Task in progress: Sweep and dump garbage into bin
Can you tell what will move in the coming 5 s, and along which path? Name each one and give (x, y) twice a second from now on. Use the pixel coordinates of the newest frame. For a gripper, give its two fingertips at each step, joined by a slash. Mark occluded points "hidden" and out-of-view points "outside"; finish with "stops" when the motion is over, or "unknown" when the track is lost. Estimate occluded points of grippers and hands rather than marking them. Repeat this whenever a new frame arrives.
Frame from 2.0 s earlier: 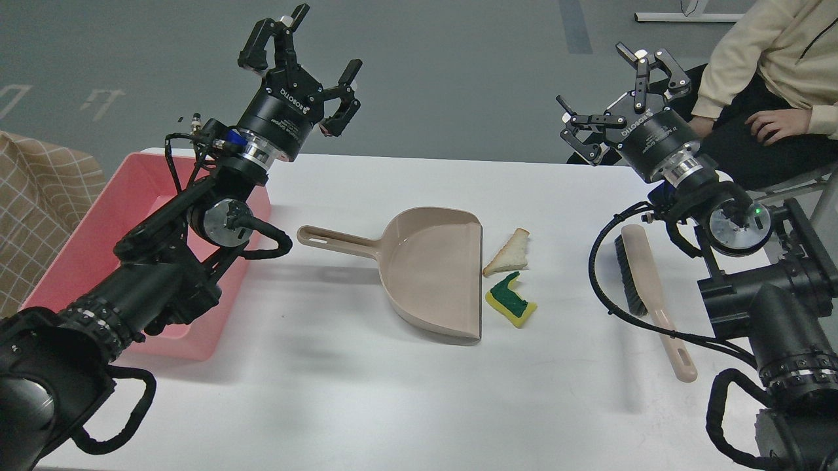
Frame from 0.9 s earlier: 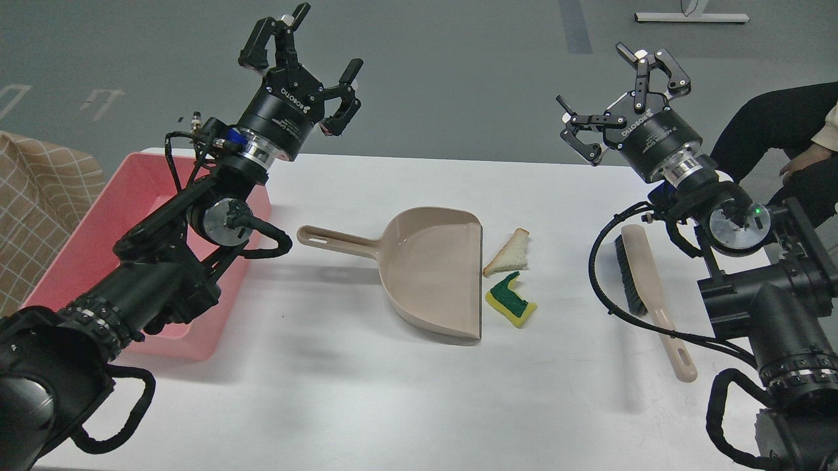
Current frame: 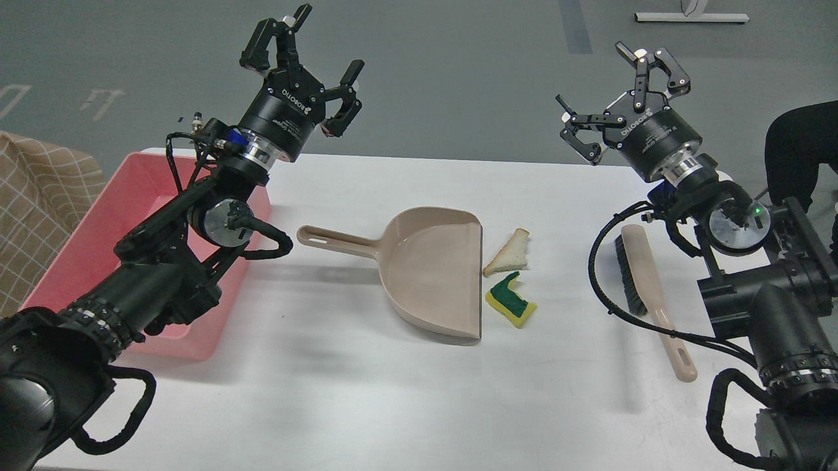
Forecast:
robot's left gripper: (311, 7)/(361, 58) (310, 7)/(360, 57) (312, 6)/(361, 57) (330, 6)/(380, 57) outside/(389, 38) outside/(386, 47) (318, 27)/(367, 75) (315, 39)/(365, 86) (322, 37)/(371, 85) (314, 38)/(363, 86) (327, 64)/(366, 115)
robot's right gripper: (619, 45)/(563, 92) (620, 45)/(564, 93) (617, 47)/(562, 95) (628, 48)/(572, 96) (657, 48)/(599, 94) (661, 49)/(601, 95) (651, 74)/(590, 120) (673, 69)/(608, 113) (684, 66)/(618, 109) stops

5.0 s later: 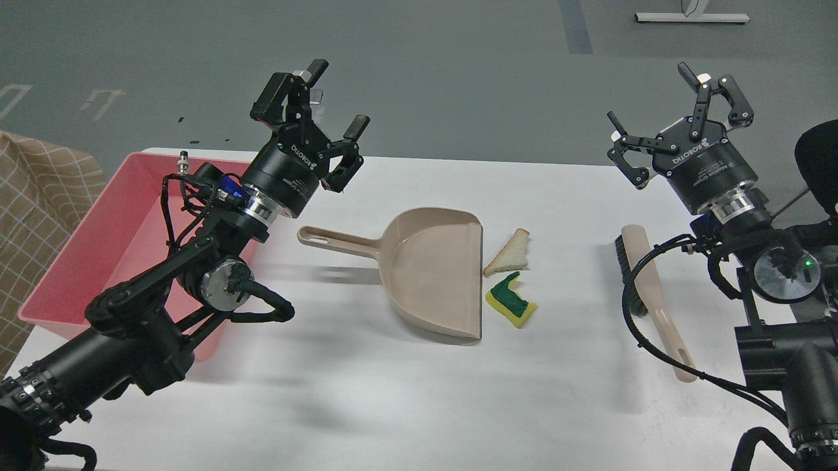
robot's left gripper: (326, 63)/(366, 113) (342, 136)/(353, 179) (390, 220)/(385, 253) (369, 232)/(358, 263) (352, 236)/(339, 265) (352, 231)/(336, 259) (348, 221)/(333, 247) (347, 225)/(333, 248) (345, 224)/(335, 240) (342, 230)/(342, 230) (343, 227)/(343, 227)

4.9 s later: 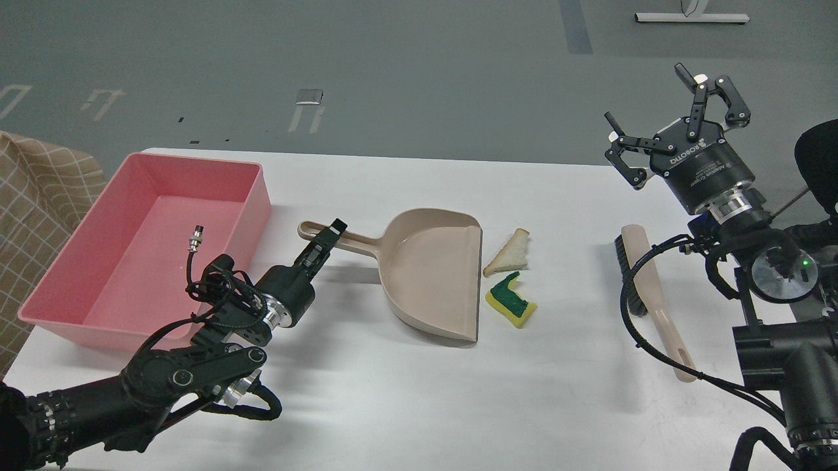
beige dustpan: (415, 268) (415, 265) (411, 261) (410, 259) stops
robot's left gripper: (342, 229)/(342, 229) (344, 219)/(344, 219) (338, 214)/(338, 214) (338, 212)/(338, 212) (339, 203)/(339, 203) stops
robot's right gripper: (679, 67)/(614, 110) (677, 66)/(612, 111) (675, 70)/(616, 121) (643, 107)/(631, 168) (652, 136)/(683, 175) (640, 199)/(686, 221) (628, 259)/(679, 269) (651, 292)/(705, 300) (648, 318)/(699, 326) (643, 323)/(688, 331) (649, 332)/(676, 336)

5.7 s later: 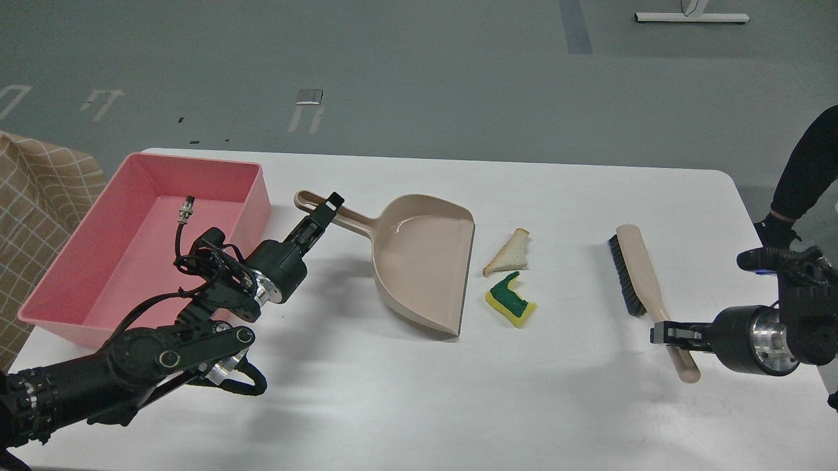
beige dustpan: (407, 254) (407, 254) (407, 253) (409, 252) (409, 252) (409, 251) (409, 251) (409, 251) (407, 247) (401, 229) (377, 185)
beige hand brush: (649, 296) (643, 285) (625, 292) (590, 299) (559, 300) (518, 292) (462, 265) (440, 228) (489, 169) (554, 125) (616, 115)
green and yellow sponge piece: (511, 301) (511, 301) (511, 301) (509, 301) (501, 301) (474, 295) (429, 275) (426, 267) (426, 260) (422, 242) (402, 199)
triangular bread piece: (509, 254) (509, 254) (509, 254) (509, 254) (504, 254) (482, 255) (446, 253) (449, 241) (448, 236) (443, 218) (420, 171)
robot's left gripper: (339, 201)/(339, 201) (339, 199)/(339, 199) (339, 199)/(339, 199) (339, 196)/(339, 196) (340, 194)/(340, 194) (340, 193)/(340, 193) (341, 193)/(341, 193) (342, 193)/(342, 193) (341, 191)/(341, 191) (330, 169)/(330, 169) (287, 143)/(287, 143)
robot's right gripper: (655, 338)/(659, 339) (652, 325)/(652, 325) (640, 335)/(640, 335) (599, 345)/(599, 345) (569, 348)/(569, 348) (525, 345)/(525, 345) (461, 311)/(461, 311) (438, 273)/(438, 273) (475, 202)/(475, 202) (542, 176)/(543, 176) (603, 163)/(603, 163)

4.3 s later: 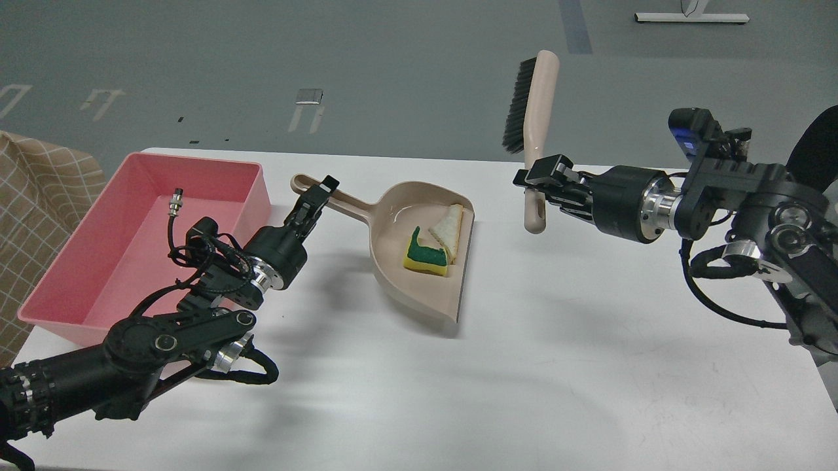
beige dustpan: (406, 242) (389, 199) (339, 152) (280, 133) (223, 143) (165, 159) (109, 174) (93, 185) (99, 173) (103, 157) (142, 117)
beige hand brush: (532, 130) (603, 116) (631, 119) (636, 124) (636, 127) (636, 128) (636, 130) stops
green and yellow sponge piece: (426, 255) (413, 213) (365, 166) (308, 148) (253, 160) (197, 177) (143, 194) (121, 208) (149, 219) (199, 288) (199, 287)
triangular bread piece: (448, 232) (432, 187) (381, 136) (326, 118) (273, 131) (218, 148) (165, 165) (150, 181) (168, 179) (233, 226) (219, 238)
robot's left gripper: (334, 183)/(334, 183) (308, 157)/(308, 157) (236, 115)/(236, 115) (171, 89)/(171, 89) (114, 90)/(114, 90) (50, 102)/(50, 102) outside outside outside outside outside
robot's right gripper: (522, 181)/(522, 181) (589, 163)/(589, 163) (615, 166)/(615, 166) (617, 168)/(617, 168) (618, 172)/(618, 172) (618, 173)/(618, 173) stops

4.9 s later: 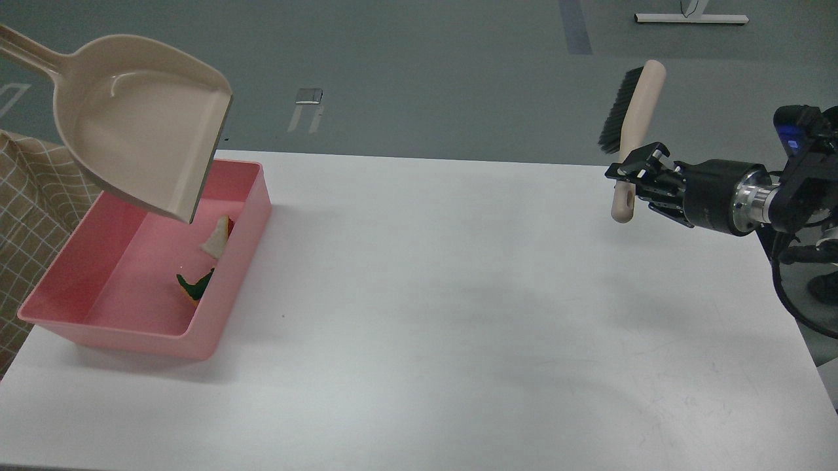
beige dustpan: (123, 115) (234, 126) (339, 161) (389, 204) (428, 241) (436, 250) (442, 258) (441, 263) (439, 269) (441, 274) (442, 276)
beige hand brush: (631, 132) (630, 136) (630, 142) (629, 146) (631, 160) (653, 213) (668, 249) (667, 255) (661, 259) stops
robot's left gripper: outside (97, 34)/(97, 34) (240, 102)/(240, 102) (325, 159)/(325, 159) (348, 187)/(348, 187) (357, 192)/(357, 192) (364, 200)/(364, 200) (365, 206)/(365, 206) (364, 216)/(364, 216) (364, 216)/(359, 229) (368, 210)/(359, 243)
robot's right gripper: (612, 175)/(612, 176) (610, 179)/(610, 179) (612, 186)/(612, 186) (609, 191)/(609, 191) (611, 197)/(611, 198) (641, 252)/(642, 252) (659, 298)/(662, 300) (657, 291)/(663, 294) (648, 296)/(661, 304) (637, 293)/(665, 311) (633, 286)/(677, 314)

